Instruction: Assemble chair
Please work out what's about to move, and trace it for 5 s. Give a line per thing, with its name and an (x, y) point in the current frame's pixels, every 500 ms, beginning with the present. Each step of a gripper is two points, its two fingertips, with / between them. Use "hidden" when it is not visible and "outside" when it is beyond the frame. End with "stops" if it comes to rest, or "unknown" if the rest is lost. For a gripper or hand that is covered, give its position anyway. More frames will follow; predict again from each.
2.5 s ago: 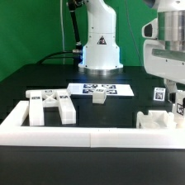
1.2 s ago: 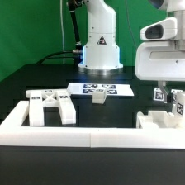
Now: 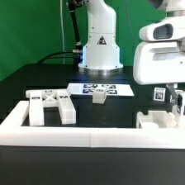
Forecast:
gripper: (181, 105)/outside (179, 105)/outside (177, 104)/outside (177, 103)/outside (175, 101)/outside (173, 101)/outside (172, 103)/outside (170, 104)/outside (178, 103)/outside (177, 103)/outside (178, 102)/outside

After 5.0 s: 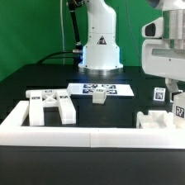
gripper: (178, 102)/outside (175, 101)/outside (169, 101)/outside (169, 103)/outside (168, 106)/outside (172, 106)/outside (176, 105)/outside (178, 105)/outside (179, 104)/outside (176, 103)/outside (170, 104)/outside

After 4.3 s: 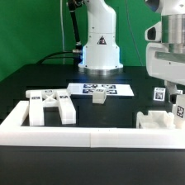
gripper: (179, 104)/outside (171, 103)/outside (168, 106)/outside (168, 107)/outside (176, 107)/outside (176, 107)/outside (177, 106)/outside (180, 105)/outside (176, 104)/outside (170, 104)/outside (172, 106)/outside

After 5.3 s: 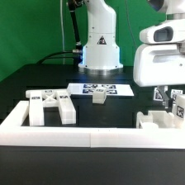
white chair leg: (182, 110) (183, 110) (180, 110) (176, 110) stops
white chair seat: (162, 125) (162, 124) (160, 123) (157, 123) stops
gripper: (171, 107)/outside (179, 107)/outside (173, 106)/outside (163, 104)/outside (151, 88)/outside (142, 88)/(175, 89) (113, 85)/(144, 85) (94, 86)/(123, 87) (79, 87)/(105, 89) (79, 88)/(104, 91) (84, 87)/(109, 88)

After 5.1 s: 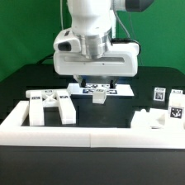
white chair leg: (99, 96) (99, 96) (99, 96) (99, 96) (98, 96) (99, 92) (101, 85) (103, 78) (105, 78) (107, 79) (112, 81)
gripper: (85, 87)/(109, 88) (85, 89)/(109, 90) (86, 92)/(110, 93) (86, 95)/(109, 97) (90, 96)/(104, 97) (92, 96)/(102, 97) (97, 80)/(108, 80) (96, 83)/(107, 83) (98, 73)/(110, 73) (100, 72)/(113, 72) (102, 73)/(116, 73)

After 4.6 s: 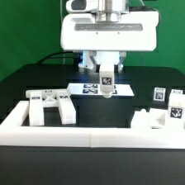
white chair leg: (107, 79) (113, 82) (119, 84) (128, 87) (136, 89) (137, 93) (139, 96) (142, 99) (142, 103) (142, 106) (141, 106)
gripper: (100, 72)/(113, 73) (106, 73)/(120, 73) (113, 75)/(128, 75) (118, 77)/(133, 78) (130, 79)/(145, 79) (130, 81)/(145, 81) (130, 85)/(146, 86) (135, 88)/(150, 88) (135, 93)/(150, 93) (134, 96)/(149, 97) (134, 96)/(149, 97)

